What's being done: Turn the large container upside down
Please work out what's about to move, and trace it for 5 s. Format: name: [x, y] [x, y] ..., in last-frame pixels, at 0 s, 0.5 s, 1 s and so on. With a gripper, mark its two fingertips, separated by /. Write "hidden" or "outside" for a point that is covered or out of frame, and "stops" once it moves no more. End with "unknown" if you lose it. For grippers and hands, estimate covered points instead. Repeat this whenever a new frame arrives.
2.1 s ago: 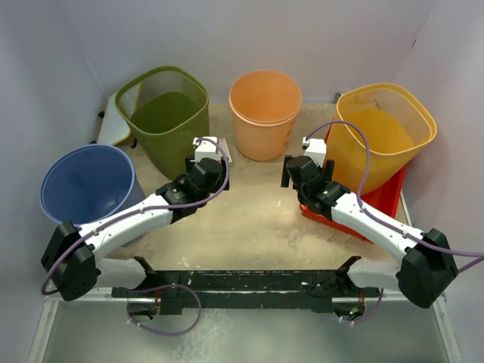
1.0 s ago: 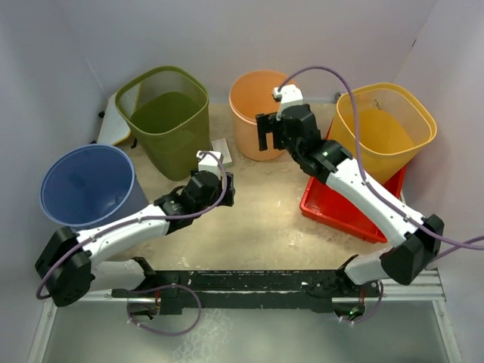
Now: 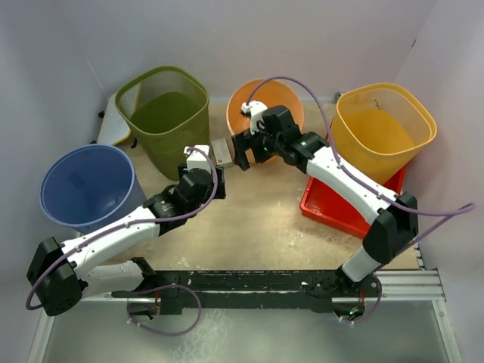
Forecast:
orange bucket: [265, 121] [256, 156] [253, 173] [246, 178] [242, 176] [253, 165] [266, 152] [256, 163] [245, 175] [237, 184] [239, 183]
robot's left gripper: [201, 178]/[223, 180] [200, 175]/[223, 177] [202, 171]/[225, 173] [202, 154]/[224, 154] [212, 159]/[232, 160] [224, 171]/[243, 173] [211, 167]/[231, 168] [197, 158]/[219, 157] [194, 150]/[217, 149] [190, 162]/[212, 160] [191, 169]/[211, 165]
robot's right gripper: [235, 161]/[257, 148] [252, 189]/[274, 178] [267, 198]/[290, 187] [259, 196]/[279, 192] [250, 180]/[266, 185] [268, 167]/[283, 174] [261, 165]/[266, 170] [258, 162]/[258, 162] [251, 191]/[252, 191] [256, 202]/[257, 202] [256, 204]/[265, 201]

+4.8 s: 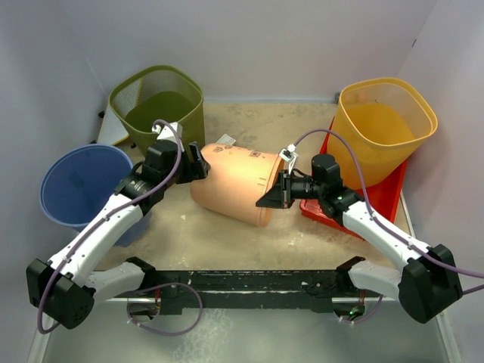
orange bucket: [237, 184] [243, 183] [243, 178] [227, 167] [217, 167] [219, 171] [233, 174] [246, 179] [245, 174] [239, 148] [238, 141]
robot's left gripper: [188, 168]/[209, 165] [201, 171]/[219, 168] [205, 163]/[222, 158] [193, 138]/[211, 133] [219, 142]/[233, 141] [221, 140]/[234, 139] [221, 137]/[234, 137] [218, 144]/[232, 145] [206, 155]/[224, 158] [206, 156]/[223, 159] [210, 165]/[228, 168]
robot's right gripper: [257, 203]/[257, 202] [265, 193]/[269, 193] [260, 189]/[261, 189] [244, 181]/[244, 181] [235, 189]/[235, 189] [244, 203]/[244, 203] [248, 216]/[249, 218] [250, 220]/[253, 226] [246, 210]/[250, 215] [228, 178]/[237, 184] [251, 172]/[265, 177]

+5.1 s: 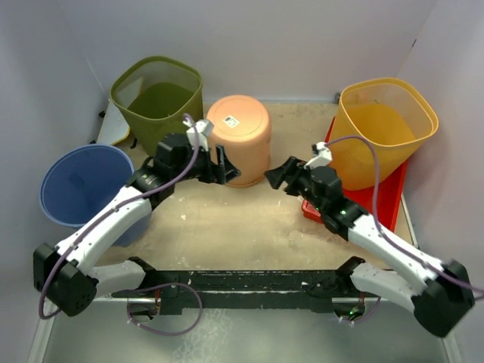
orange bucket: [238, 141] [242, 130] [248, 110] [250, 104] stops
yellow slatted basket: [380, 132] [380, 132] [380, 132] [380, 132] [380, 132] [388, 148] [335, 126] [278, 147] [239, 181] [229, 199] [228, 200]
robot's left gripper: [222, 168]/[239, 172] [237, 152]/[255, 155] [253, 131]/[271, 133] [256, 117]/[275, 121] [251, 149]/[268, 156] [238, 156]/[256, 164] [212, 139]/[235, 143] [187, 128]/[212, 126] [182, 128]/[209, 125] [193, 132]/[218, 132] [178, 168]/[202, 166]
robot's right gripper: [266, 172]/[283, 176] [310, 169]/[335, 173] [320, 166]/[347, 170] [323, 125]/[359, 126] [342, 124]/[367, 125] [354, 122]/[354, 122] [348, 93]/[349, 93] [292, 119]/[292, 119] [257, 143]/[257, 143] [268, 165]/[268, 165] [263, 162]/[271, 163]

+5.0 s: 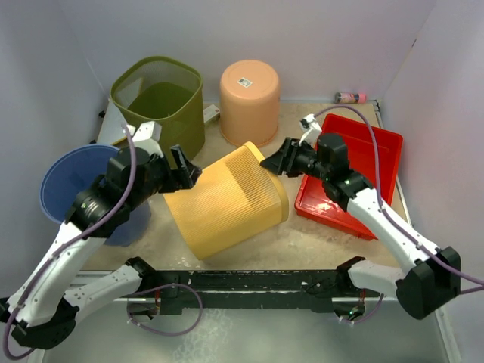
yellow slatted basket: [228, 200] [231, 204] [234, 190] [227, 175] [226, 174] [226, 172] [226, 172] [232, 168] [241, 163] [238, 155] [223, 149]
robot's left gripper: [176, 171]/[200, 169] [177, 200]/[199, 197] [178, 185]/[201, 180] [163, 175]/[186, 165] [161, 176]/[184, 164] [161, 182]/[184, 171] [163, 180]/[185, 169] [188, 171]/[207, 163] [195, 155]/[212, 147] [199, 135]/[215, 126] [209, 122]/[221, 115]
robot's right gripper: [261, 163]/[272, 163] [261, 172]/[261, 172] [268, 158]/[268, 158] [253, 146]/[253, 146] [261, 148]/[269, 152] [265, 160]/[273, 162] [267, 159]/[273, 160] [273, 158]/[279, 159] [278, 156]/[283, 158] [276, 154]/[280, 158] [270, 163]/[275, 169]

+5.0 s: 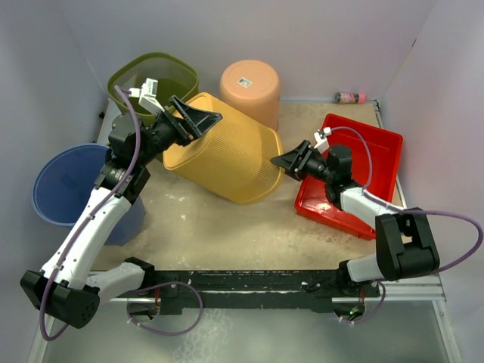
orange bucket: [250, 104] [250, 104] [250, 104] [250, 104] [250, 104] [250, 104] [250, 104] [249, 104] [244, 103] [239, 102] [239, 102]
yellow slatted basket: [223, 148] [226, 166] [201, 169] stops
red plastic tray: [349, 176] [349, 176] [349, 176] [349, 176] [349, 176] [347, 176] [328, 161] [305, 149] [292, 144] [293, 143] [314, 150]
robot's left gripper: [208, 122]/[220, 115] [218, 119]/[228, 113] [250, 122]/[265, 124] [275, 147]/[295, 155] [259, 163]/[281, 171] [256, 164]/[279, 173] [255, 162]/[278, 171] stops
robot's right gripper: [271, 161]/[276, 168] [265, 182]/[274, 189] [235, 191]/[245, 193] [298, 161]/[317, 167] [303, 165]/[315, 169] [304, 169]/[308, 170] [296, 152]/[298, 153] [281, 138]/[282, 140] [275, 129]/[276, 130] [301, 133]/[301, 134] [335, 143]/[334, 145]

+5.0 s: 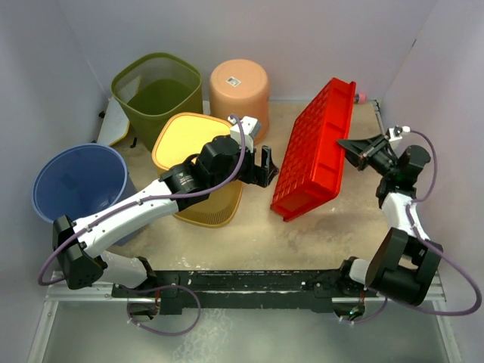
red plastic tray: [314, 150] [310, 160] [307, 169] [307, 169] [307, 169] [307, 169] [329, 176] [342, 180] [346, 181] [345, 170] [354, 151]
robot's left gripper: [255, 160]/[278, 170] [255, 161]/[278, 170] [257, 163]/[279, 172] [268, 161]/[292, 167] [262, 165]/[286, 169] [262, 164]/[285, 167] [308, 193]/[329, 201] [276, 145]/[302, 156] [208, 130]/[240, 135] [163, 132]/[197, 131] [142, 137]/[175, 131]
robot's right gripper: [335, 144]/[335, 145] [342, 175]/[343, 179] [349, 173]/[353, 180] [342, 164]/[350, 172] [343, 166]/[352, 177] [342, 166]/[352, 177] [343, 165]/[353, 176] [314, 171]/[326, 178] [314, 216]/[326, 225] [312, 206]/[324, 216] [332, 177]/[342, 187]

